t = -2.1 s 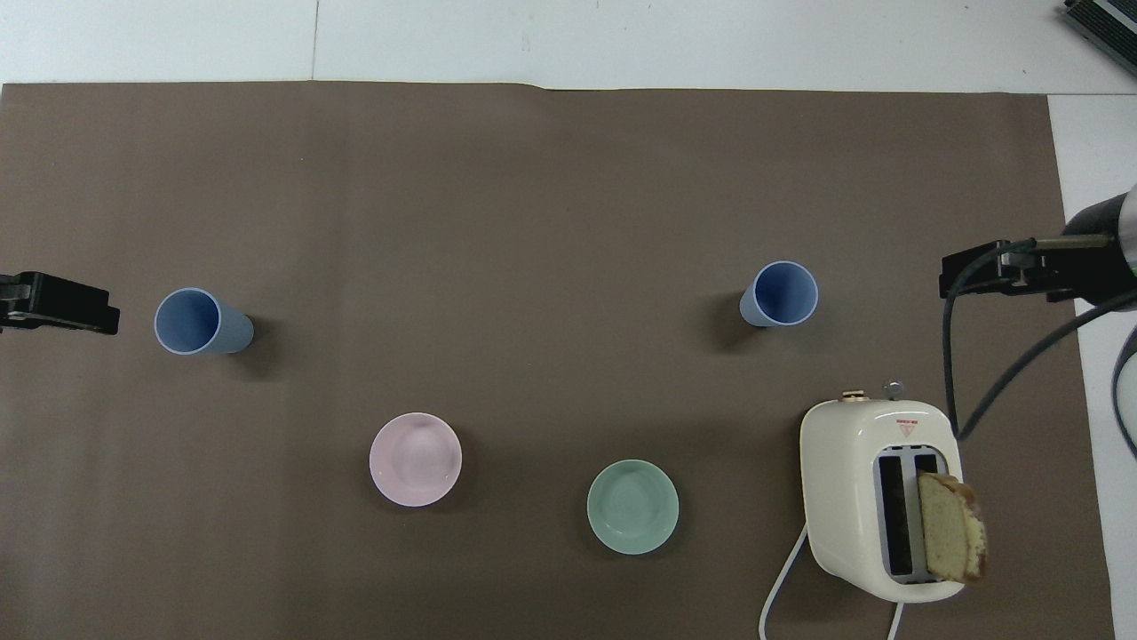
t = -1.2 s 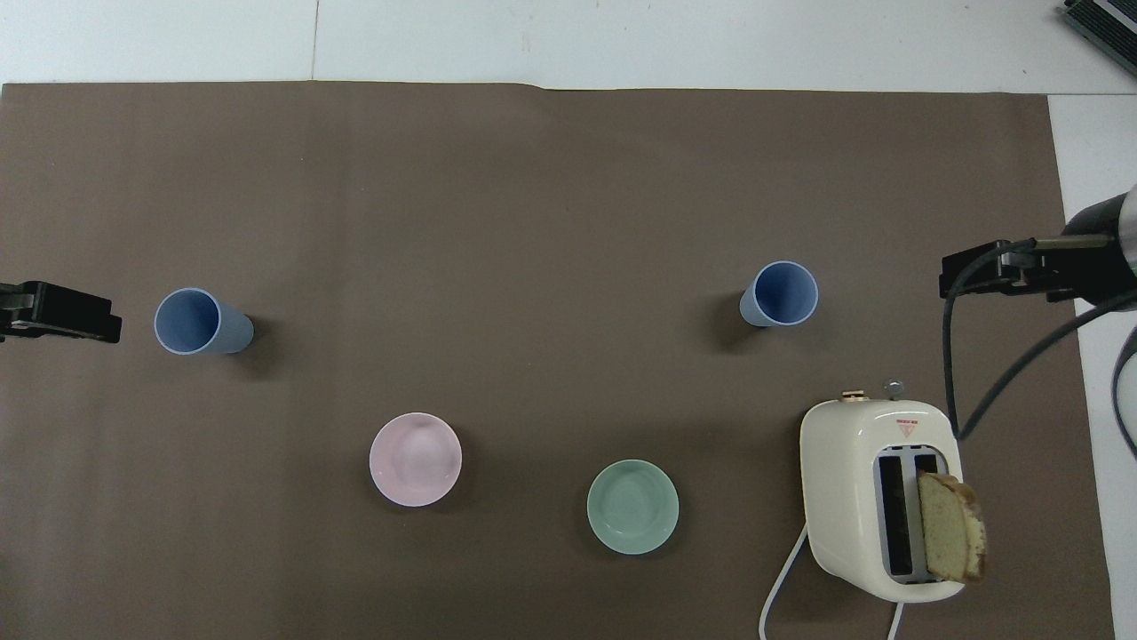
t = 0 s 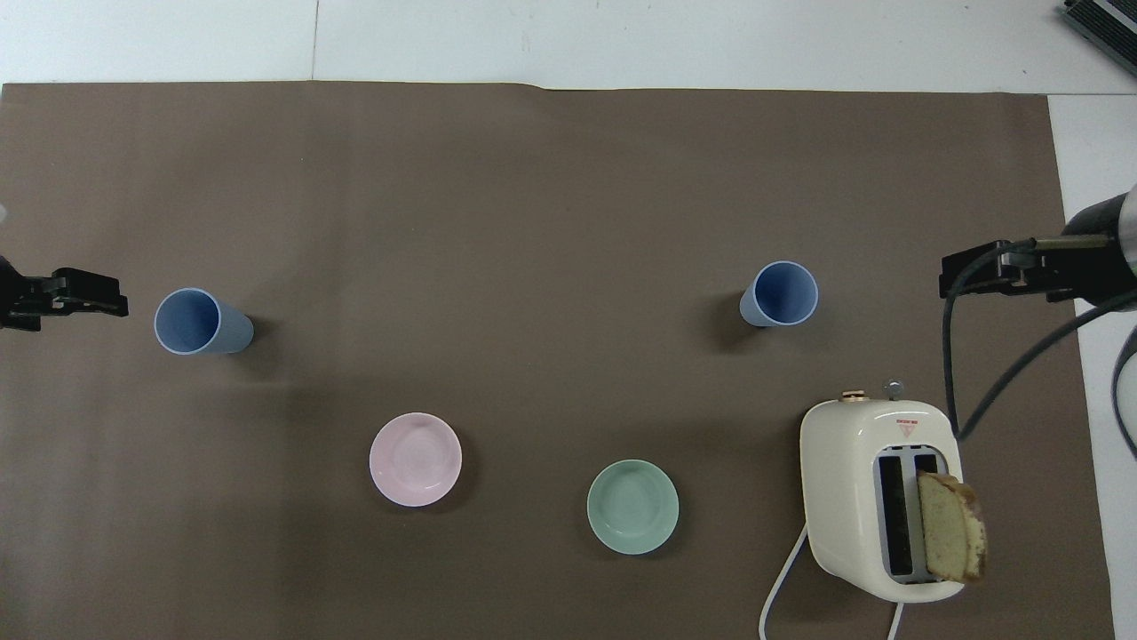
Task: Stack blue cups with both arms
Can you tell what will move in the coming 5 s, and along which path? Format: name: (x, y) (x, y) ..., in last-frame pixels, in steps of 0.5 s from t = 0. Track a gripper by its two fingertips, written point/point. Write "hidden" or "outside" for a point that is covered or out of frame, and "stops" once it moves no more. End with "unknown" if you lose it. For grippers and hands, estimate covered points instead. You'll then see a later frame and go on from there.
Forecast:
blue cup: (201, 322) (201, 322) (202, 320) (206, 294) (269, 242) (413, 247) (511, 283) (526, 292) stops
robot's left gripper: (109, 303)/(23, 318) (172, 310)/(100, 323) (189, 313)/(132, 324) (165, 297)/(162, 297) (196, 235)/(193, 236) (383, 240)/(380, 241) (475, 279)/(472, 280) (493, 292)/(490, 293) (508, 289)/(477, 297) (446, 257)/(377, 274) (282, 262)/(200, 268)
robot's right gripper: (1047, 289)/(947, 286) (1047, 289)/(947, 286) (1047, 289)/(947, 286) (1047, 289)/(947, 286) (1047, 289)/(947, 286) (1047, 289)/(947, 286) (1047, 289)/(947, 286) (1047, 289)/(947, 286) (1047, 289)/(947, 286) (1030, 274)/(933, 271) (953, 282)/(872, 279)

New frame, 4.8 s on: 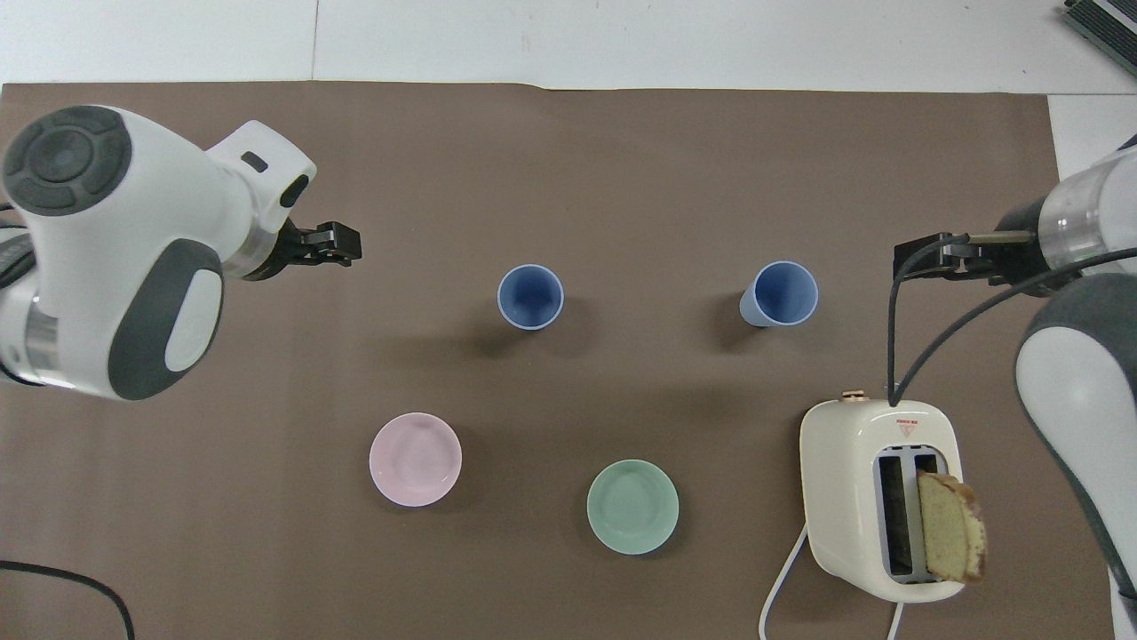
blue cup: (780, 295) (780, 295) (780, 295) (780, 295) (774, 287) (751, 254) (636, 228) (540, 243) (519, 264) (524, 282) (529, 288)
robot's left gripper: (360, 252)/(285, 265) (203, 282)/(117, 281) (149, 310)/(48, 305) (128, 303)/(24, 299) (123, 303)/(17, 300) (124, 312)/(18, 309) stops
robot's right gripper: (990, 273)/(901, 271) (904, 287)/(832, 285) (863, 283)/(797, 282) (836, 287)/(788, 289) (801, 288)/(798, 288) (790, 256)/(786, 256) (670, 226)/(666, 226) (563, 253)/(560, 253) (557, 263)/(554, 262) (563, 289)/(560, 288) (565, 292)/(562, 292)

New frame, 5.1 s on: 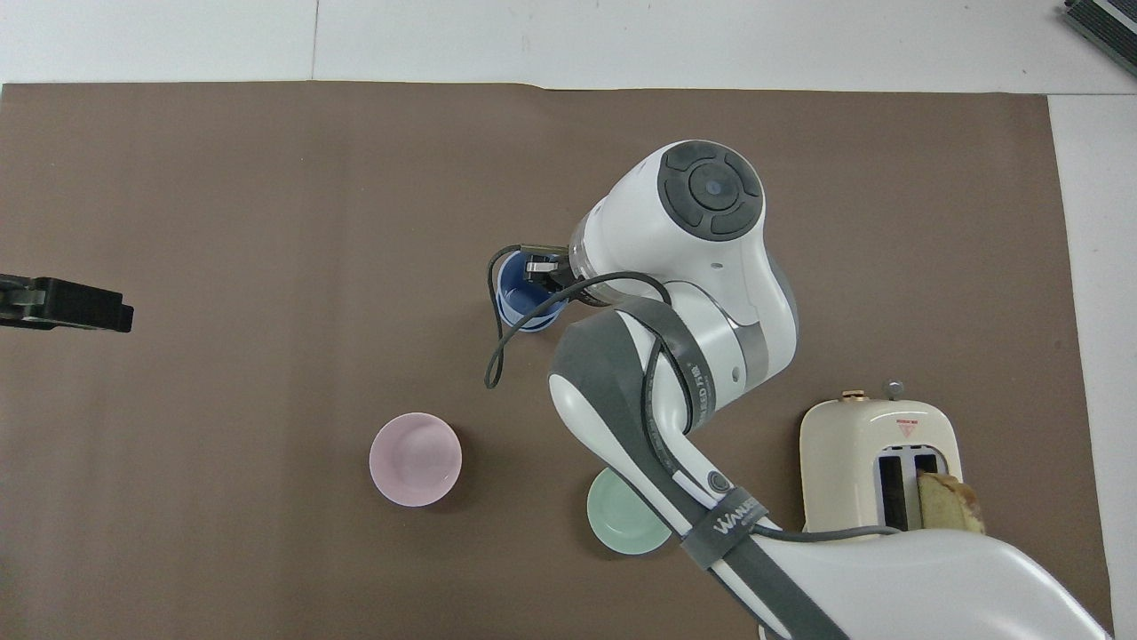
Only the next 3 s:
robot's right gripper: (567, 293)/(564, 292) (580, 290)/(563, 288) (613, 291)/(543, 279) (691, 266)/(620, 250) (794, 238)/(717, 217) (981, 228)/(889, 224) (1078, 270)/(971, 266)

